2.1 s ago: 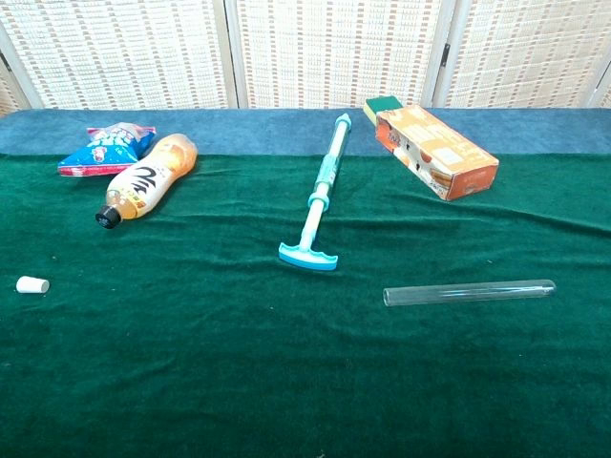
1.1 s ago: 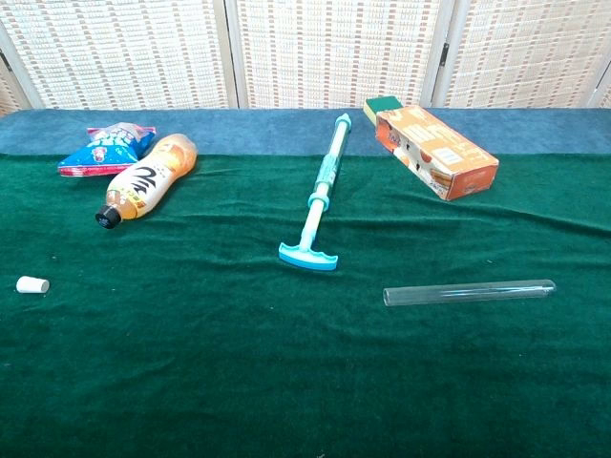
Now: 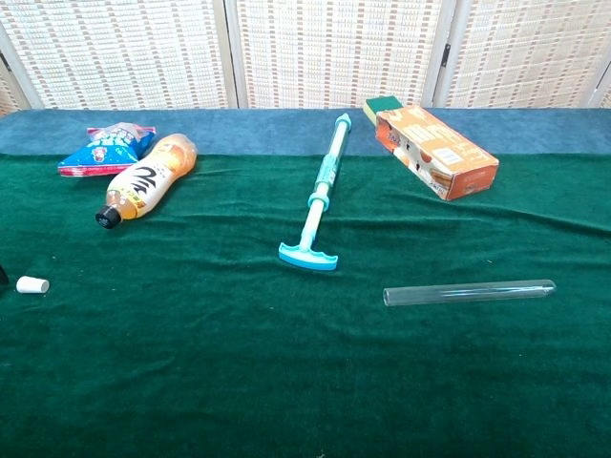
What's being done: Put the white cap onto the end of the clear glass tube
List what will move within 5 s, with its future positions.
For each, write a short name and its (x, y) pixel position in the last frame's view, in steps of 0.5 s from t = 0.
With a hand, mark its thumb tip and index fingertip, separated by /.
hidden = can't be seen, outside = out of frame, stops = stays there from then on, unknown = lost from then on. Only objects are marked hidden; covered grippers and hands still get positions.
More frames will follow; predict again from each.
white cap: (32, 284) (43, 285) (54, 286) (54, 285) (52, 284) (52, 284) (52, 284) (52, 284) (52, 285) (52, 278) (34, 232)
left robot hand: (0, 310)/(6, 282) (0, 309)/(31, 280) (0, 307)/(47, 277) (4, 297)/(49, 268) (21, 286)/(52, 259) (40, 291)/(57, 270) (46, 289)/(60, 272) (48, 290)/(60, 275) (49, 289)/(60, 277) (49, 281)/(60, 268) (28, 235)/(39, 221)

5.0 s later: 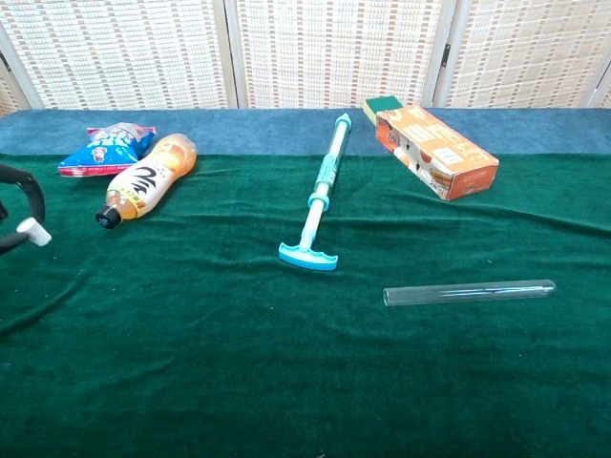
white cap: (34, 232) (11, 224) (11, 236) (10, 244) (10, 246) (8, 245) (8, 175) (24, 86) (60, 74) (92, 89) (104, 93)
clear glass tube: (470, 293) (470, 293) (470, 293) (470, 293) (468, 292) (466, 291) (421, 250) (323, 192) (255, 178) (225, 173) (219, 169)
left robot hand: (28, 235)/(39, 221) (1, 228)/(14, 213) (1, 239)/(15, 225) (1, 246)/(15, 232) (1, 249)/(14, 234) (0, 248)/(11, 234) (0, 177)/(7, 162) (11, 88)/(22, 72) (46, 78)/(61, 60) (78, 92)/(93, 74) (89, 96)/(104, 77)
right robot hand: outside (545, 269)/(532, 240) (484, 294)/(474, 270) (485, 302)/(469, 277) (482, 303)/(466, 281) (476, 301)/(462, 284) (435, 262)/(424, 243) (340, 211)/(333, 193) (271, 200)/(267, 183) (242, 196)/(240, 179) (238, 192)/(236, 175)

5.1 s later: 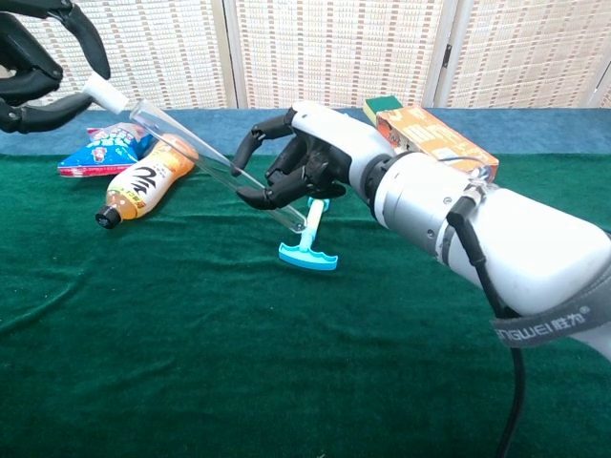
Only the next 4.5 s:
white cap: (106, 94) (111, 94) (117, 96) (121, 98) (124, 103) (159, 164) (200, 236) (231, 292) (237, 291) (237, 291)
clear glass tube: (218, 168) (217, 169) (213, 167) (209, 166) (211, 169) (249, 200) (287, 244) (309, 287) (313, 276) (313, 276)
left robot hand: (92, 97)/(106, 77) (96, 97)/(111, 78) (102, 99)/(117, 79) (109, 102)/(123, 82) (108, 106)/(127, 85) (80, 143)/(107, 54) (48, 171)/(77, 40) (25, 178)/(52, 52) (1, 179)/(24, 57) outside
right robot hand: (237, 191)/(235, 174) (235, 191)/(233, 175) (231, 190)/(229, 173) (225, 187)/(223, 171) (226, 190)/(224, 174) (264, 215)/(261, 201) (303, 254)/(299, 241) (327, 294)/(324, 280) (358, 250)/(332, 223) outside

